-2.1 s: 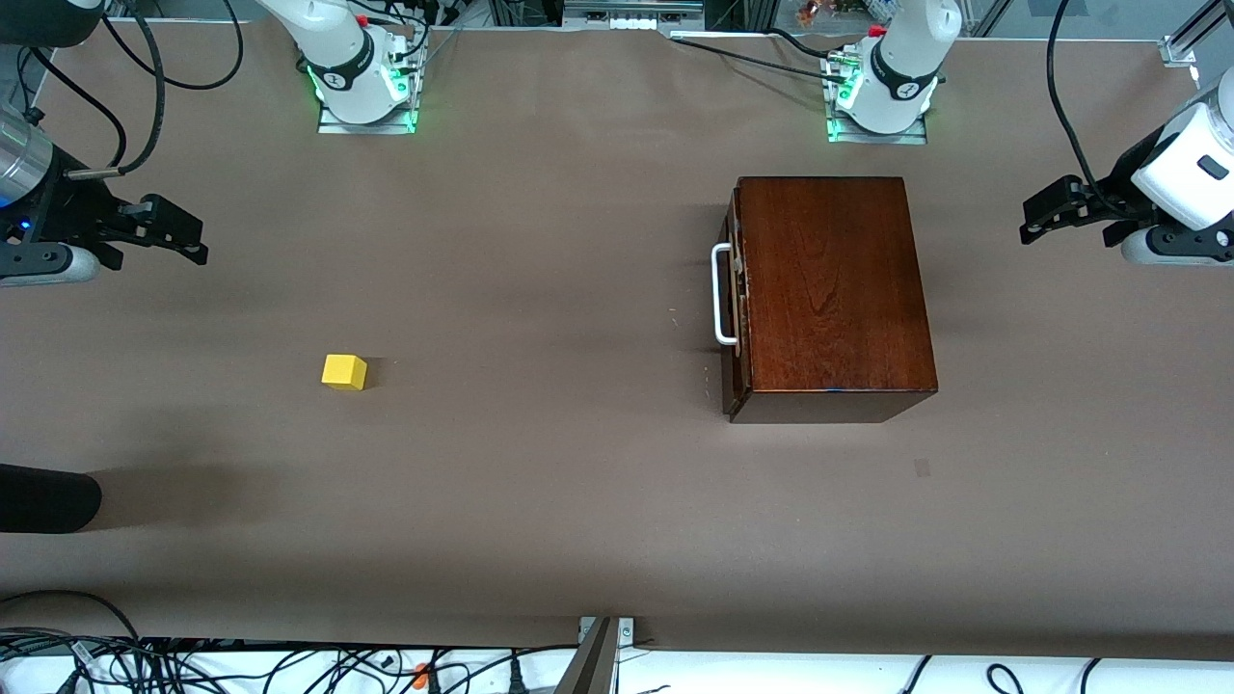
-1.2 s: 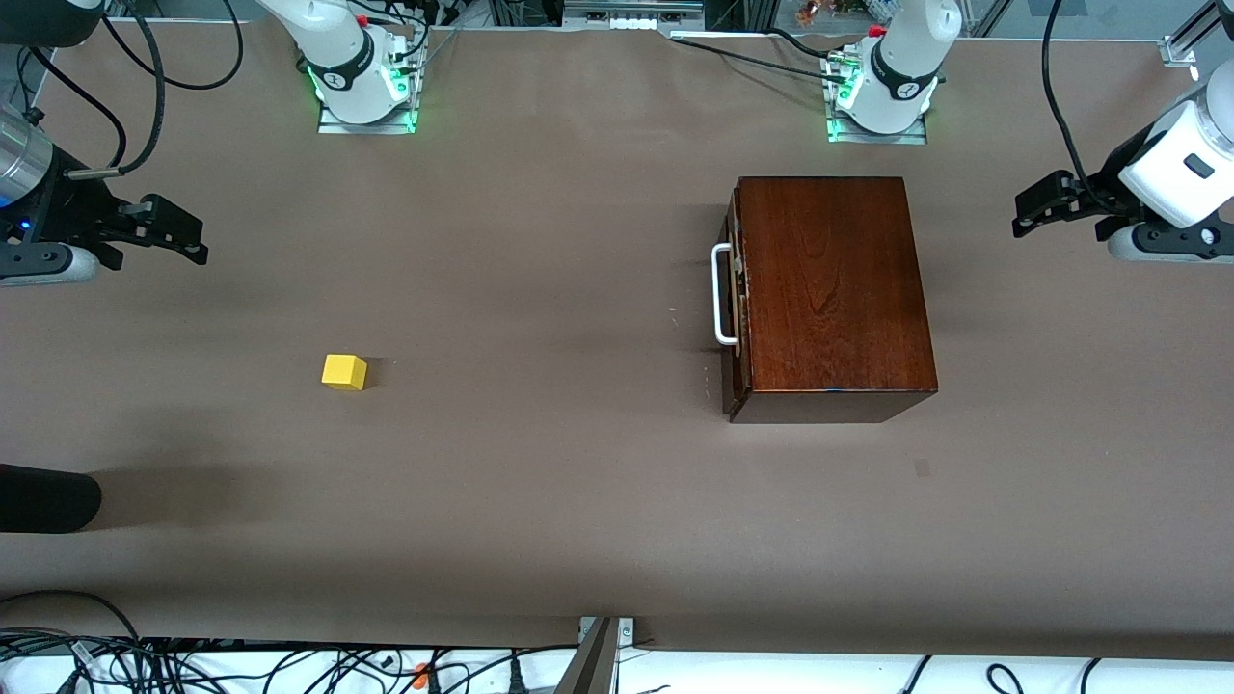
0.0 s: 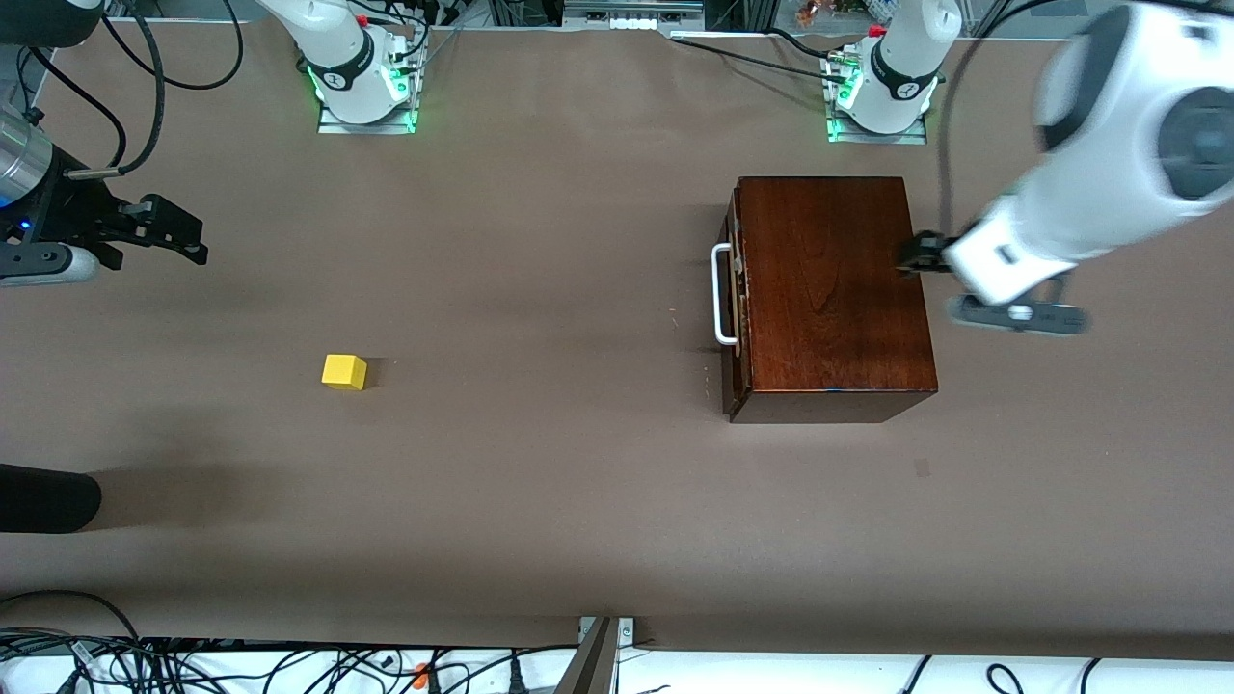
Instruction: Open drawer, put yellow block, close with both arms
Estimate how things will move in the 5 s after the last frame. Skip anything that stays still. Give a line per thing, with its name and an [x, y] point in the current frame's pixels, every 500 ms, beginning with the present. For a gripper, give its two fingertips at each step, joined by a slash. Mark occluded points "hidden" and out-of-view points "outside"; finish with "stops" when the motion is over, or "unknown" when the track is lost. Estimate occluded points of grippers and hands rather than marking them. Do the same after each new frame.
wooden drawer with white handle: [806, 295] [806, 295] [806, 295] [806, 295] [806, 295] [804, 295] [802, 295] [795, 295] [782, 295] [771, 295] [761, 295]
robot's left gripper: [907, 269]/[978, 278] [740, 273]/[807, 273] [669, 286]/[726, 285] [671, 294]/[725, 293] [672, 292]/[725, 292] [669, 301]/[721, 302] [662, 305]/[715, 306] [651, 304]/[704, 305] [634, 302]/[687, 305] stops
robot's right gripper: [123, 262]/[201, 257] [122, 262]/[200, 258] [122, 262]/[200, 258] [122, 262]/[200, 258] [122, 262]/[200, 258] [122, 262]/[200, 258] [122, 262]/[200, 258] [122, 262]/[200, 258] [121, 262]/[199, 258] [124, 266]/[200, 262] [143, 286]/[216, 284]

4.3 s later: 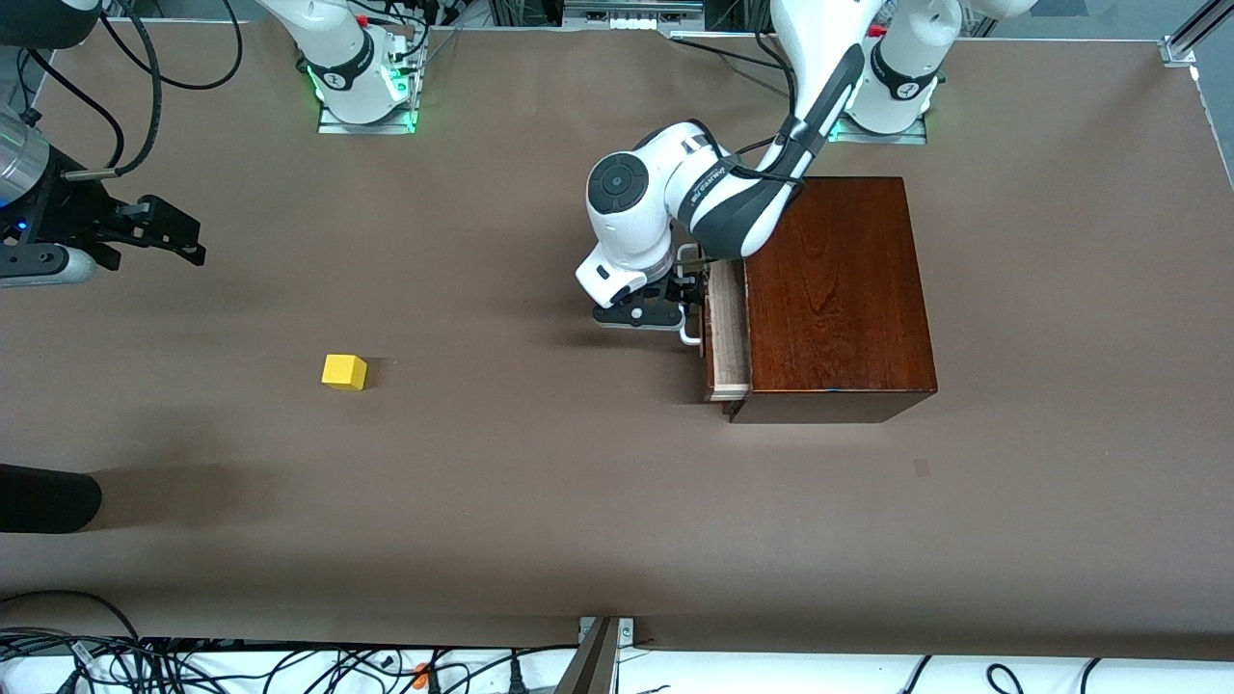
wooden drawer with white handle: [775, 295] [764, 295] [753, 295] [743, 295] stops
robot's left gripper: [630, 304]/[683, 307] [629, 306]/[681, 308] [616, 306]/[668, 307] [602, 303]/[654, 305] [592, 303]/[645, 306] [594, 301]/[647, 303] [595, 298]/[648, 303] [595, 298]/[648, 302] [595, 299]/[649, 301] [598, 298]/[651, 301] [599, 276]/[659, 277]
robot's right gripper: [121, 262]/[199, 258] [133, 277]/[208, 274] [175, 312]/[243, 310] [239, 363]/[299, 360] [287, 385]/[340, 382] [310, 381]/[360, 379] [324, 375]/[360, 374] [327, 375]/[357, 374] [328, 375]/[357, 374] [325, 380]/[354, 379] [300, 386]/[332, 385]

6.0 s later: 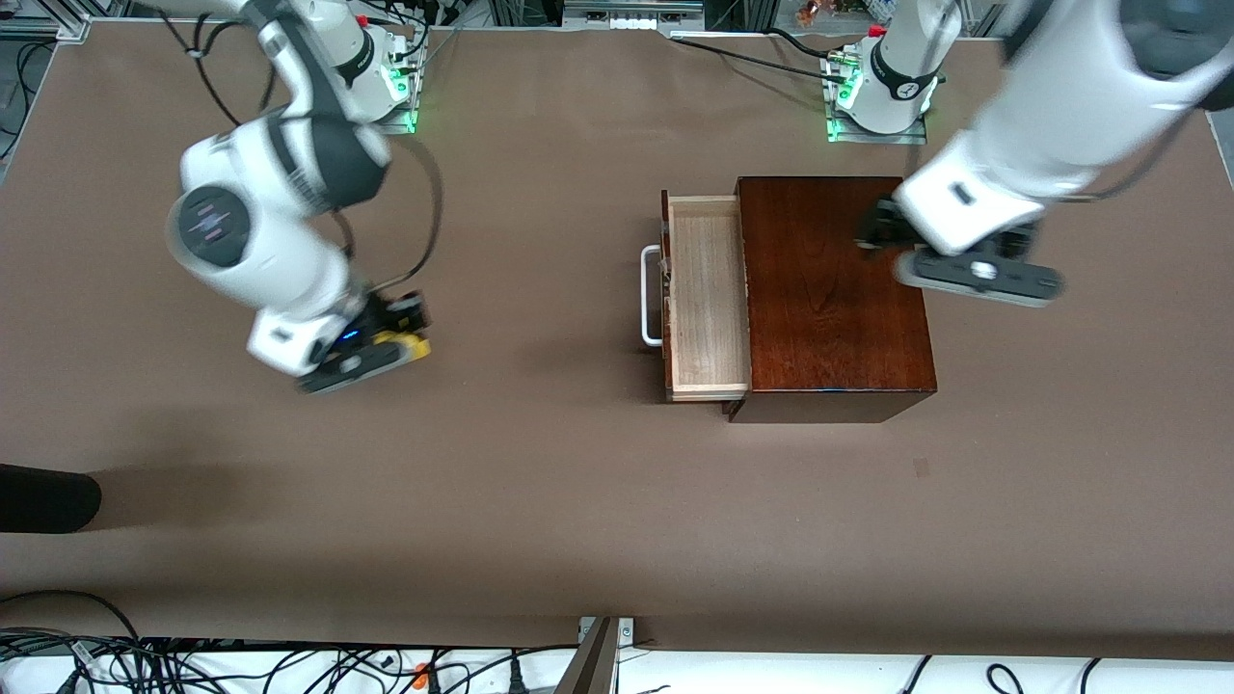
yellow block: [403, 341] [528, 301] [652, 261] [701, 249] [696, 256] [692, 264] stops
robot's left gripper: [870, 253]/[949, 267] [996, 258]/[1076, 266] [1014, 247]/[1093, 252] [1030, 240]/[1111, 244] [1037, 233]/[1119, 238] [1044, 234]/[1126, 237] [1046, 234]/[1128, 237] [1044, 234]/[1126, 237] [1037, 233]/[1119, 238] [1035, 232]/[1117, 236] [899, 213]/[973, 234]
robot's right gripper: [385, 347]/[419, 335] [552, 290]/[577, 265] [688, 251]/[701, 225] [703, 262]/[709, 234] [701, 264]/[704, 237] [693, 275]/[696, 248] [693, 282]/[695, 255] [691, 288]/[693, 258] [692, 289]/[697, 240] [575, 311]/[604, 253] [320, 381]/[385, 327]

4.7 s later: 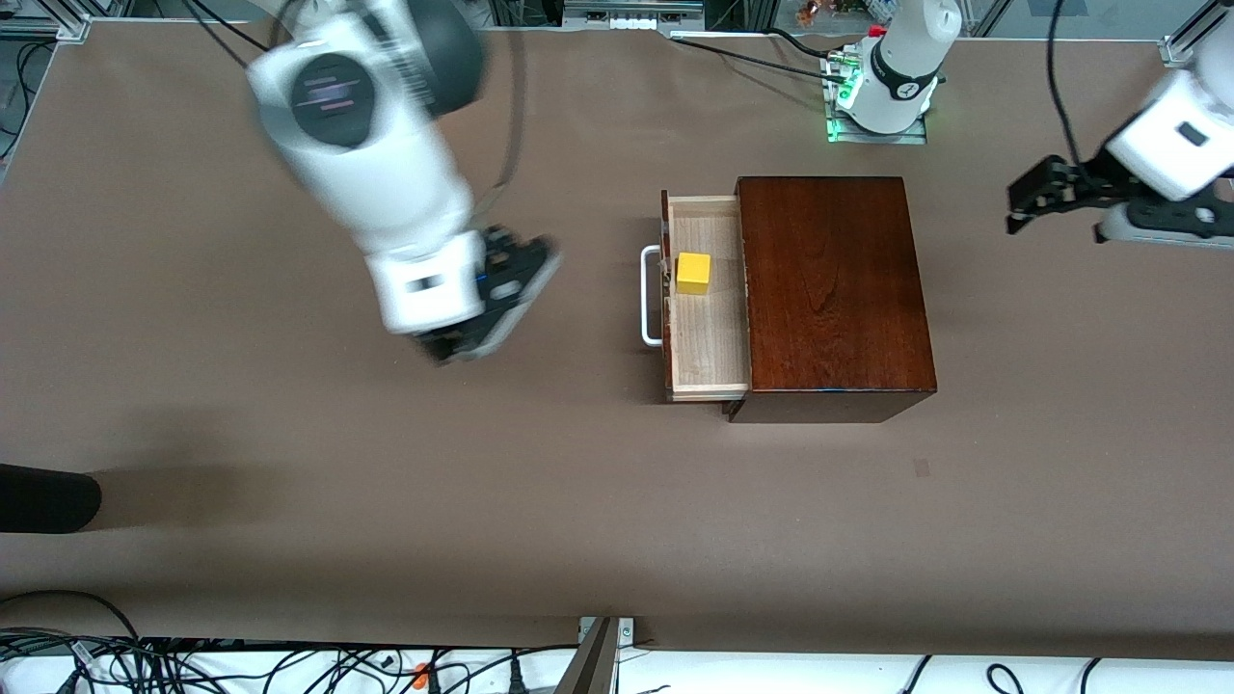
yellow block: [692, 274] [692, 274] [692, 274] [692, 274] [692, 274] [696, 274] [719, 274] [737, 274] [743, 274] stops
wooden drawer with white handle: [735, 295] [735, 295] [735, 295] [735, 295] [735, 295] [738, 295] [761, 295] [779, 295] [787, 295] stops
robot's left gripper: [1016, 227]/[1097, 234] [808, 207]/[874, 238] [676, 216]/[712, 270] [626, 245]/[624, 300] [628, 266]/[618, 316] [636, 267]/[625, 316] [658, 269]/[649, 320] [691, 275]/[684, 328] [694, 275]/[687, 328] stops
robot's right gripper: [475, 350]/[520, 292] [231, 350]/[306, 304] [151, 264]/[230, 243] [129, 266]/[207, 252] [120, 266]/[200, 253] [125, 266]/[205, 252] stops

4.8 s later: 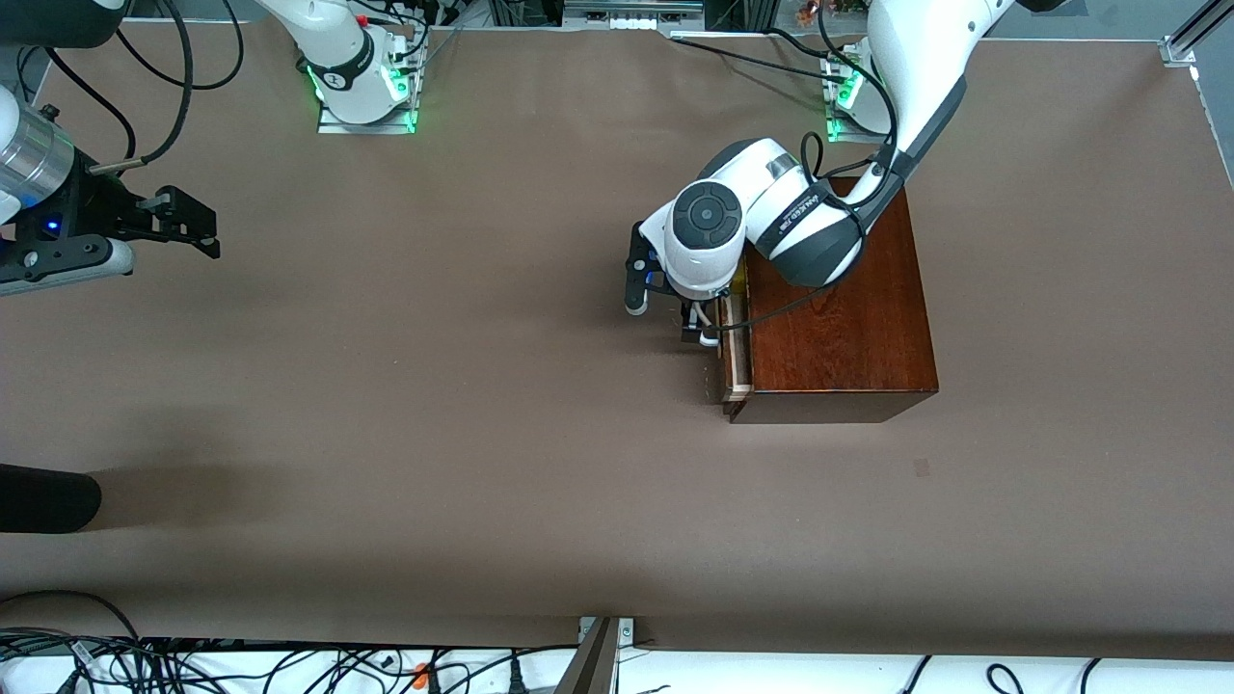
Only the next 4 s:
robot's left gripper: [696, 276]/[692, 329] [698, 276]/[697, 329] [700, 276]/[699, 329] [710, 277]/[711, 330] [699, 274]/[705, 329] [727, 240]/[768, 293] [920, 251]/[998, 287] [1058, 244]/[1139, 242] [1049, 255]/[1129, 257]

